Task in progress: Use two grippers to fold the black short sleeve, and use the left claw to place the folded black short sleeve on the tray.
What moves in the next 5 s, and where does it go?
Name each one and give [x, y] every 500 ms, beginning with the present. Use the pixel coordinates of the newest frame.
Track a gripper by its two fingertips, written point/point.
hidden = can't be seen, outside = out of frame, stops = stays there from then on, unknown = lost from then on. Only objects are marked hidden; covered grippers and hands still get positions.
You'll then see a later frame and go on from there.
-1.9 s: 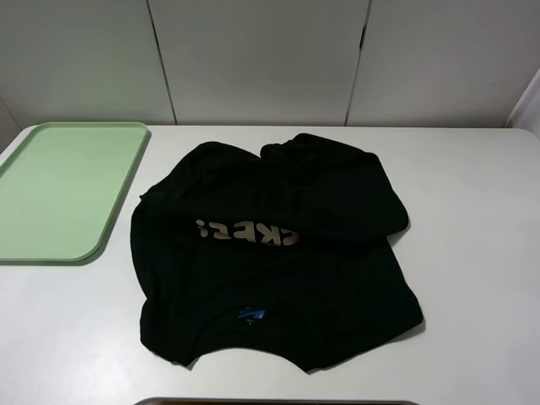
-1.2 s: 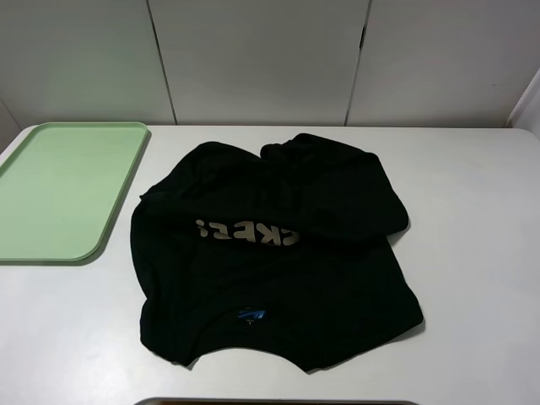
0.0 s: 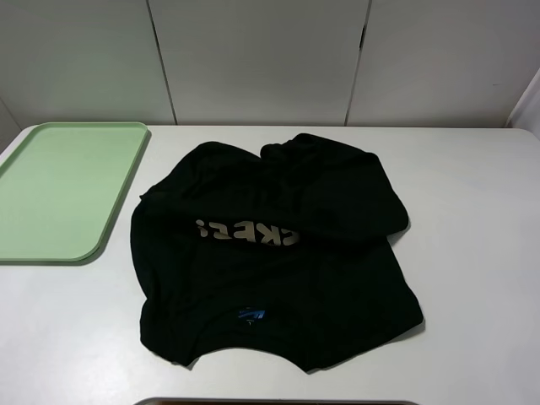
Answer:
left gripper: outside outside [46, 230]/[51, 217] [70, 214]/[76, 203] [92, 197]/[98, 186] [94, 189]/[100, 178] [95, 182]/[101, 171] [100, 181]/[106, 170] [124, 188]/[130, 178] [148, 195]/[154, 186] [168, 204]/[174, 197]
right gripper: outside [519, 301]/[515, 288] [478, 250]/[473, 237] [422, 220]/[417, 209] [399, 239]/[392, 227] [390, 251]/[380, 236] [381, 263]/[369, 246] [372, 268]/[367, 255] [371, 267]/[367, 255] stops

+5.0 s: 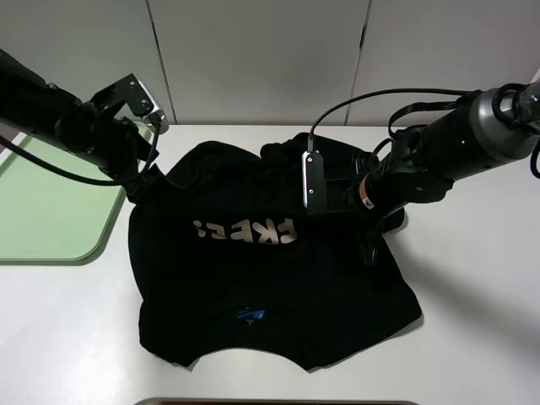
black short-sleeve shirt: [270, 251] [270, 251] [270, 251] [270, 251] [271, 252] [276, 255] [294, 174] [295, 165] [286, 181] [269, 187] [261, 167]
left gripper: [168, 203]/[175, 196] [163, 217]/[171, 211] [159, 229]/[167, 225] [158, 224]/[167, 220] [153, 235]/[161, 231] [156, 226]/[164, 222] [151, 150]/[159, 144] [127, 120]/[136, 114] [115, 127]/[124, 121] [128, 162]/[136, 159] [129, 165]/[137, 162]
right gripper: [370, 264]/[366, 255] [370, 264]/[367, 255] [371, 264]/[368, 255] [372, 265]/[369, 256] [374, 267]/[370, 258] [372, 250]/[368, 243] [421, 164]/[416, 156] [441, 129]/[436, 121] [426, 129]/[421, 121] [375, 139]/[372, 133] [365, 115]/[362, 109]

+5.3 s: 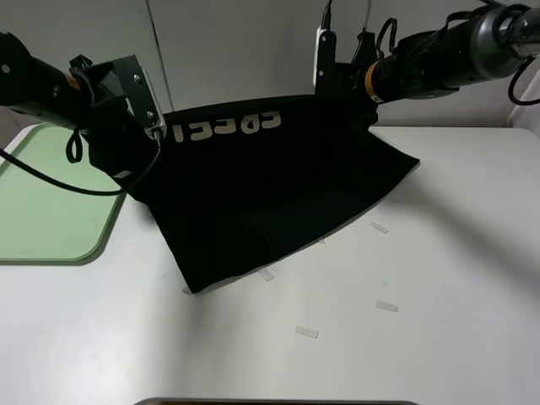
black short-sleeve shirt: [257, 177] [273, 188] [288, 198] [302, 206] [317, 218] [329, 222] [344, 219] stops
left gripper: [127, 182]/[135, 179] [135, 218]/[146, 214] [147, 247]/[158, 243] [167, 262]/[178, 259] [184, 289]/[195, 286] [187, 307]/[206, 301] [177, 329]/[219, 315] [191, 282]/[234, 256] [219, 166]/[191, 84] [160, 96]/[114, 15] outside
right gripper: [359, 140]/[355, 133] [364, 151]/[360, 144] [374, 162]/[370, 155] [395, 177]/[391, 170] [408, 191]/[404, 184] [423, 200]/[416, 190] [449, 202]/[433, 186] [457, 159]/[437, 141] [474, 89]/[444, 83] [468, 62]/[434, 53] outside

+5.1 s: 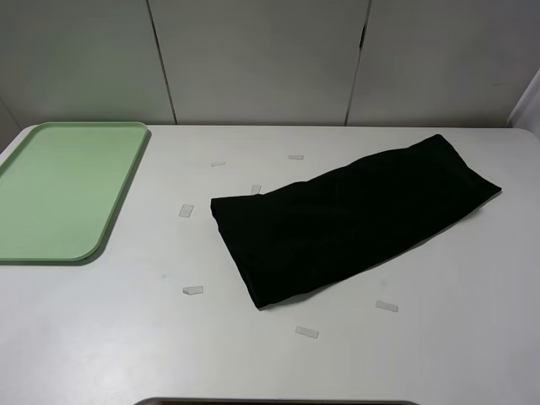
right gripper: outside outside outside outside outside outside outside outside [467, 112]/[421, 131] [490, 129]/[444, 141] [484, 148]/[447, 147]

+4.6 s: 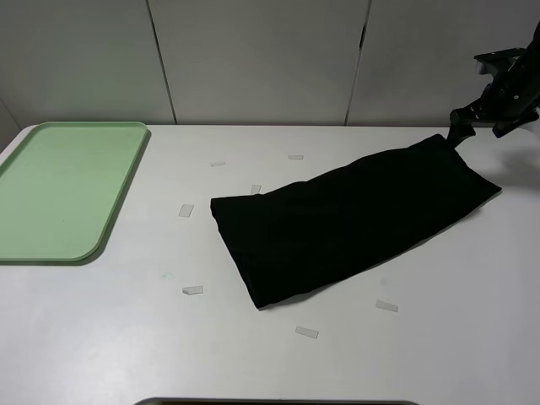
black short-sleeve shirt: [344, 219] [344, 219] [344, 219] [343, 219] [373, 208] [382, 202] [389, 195] [396, 189] [395, 191] [379, 204] [372, 209]
right gripper: [497, 134]/[451, 144] [479, 153]/[445, 148] [465, 164]/[442, 151] [456, 165]/[446, 157] [472, 140]/[465, 135] [468, 120]/[461, 117] [468, 109]/[461, 106] [470, 100]/[464, 97] [463, 113]/[456, 110] [444, 150]/[438, 147] [417, 163]/[409, 161]

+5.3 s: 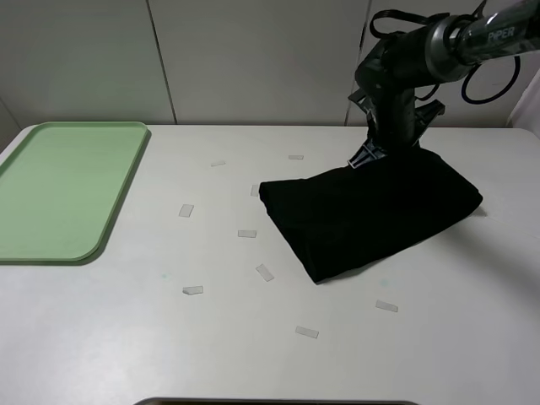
right gripper: [398, 168]/[390, 165] [414, 139]/[371, 150] [443, 101]/[405, 122] [393, 154]/[370, 159] [362, 167]/[342, 169] [376, 121]/[355, 125] [397, 73]/[375, 78] outside outside outside outside

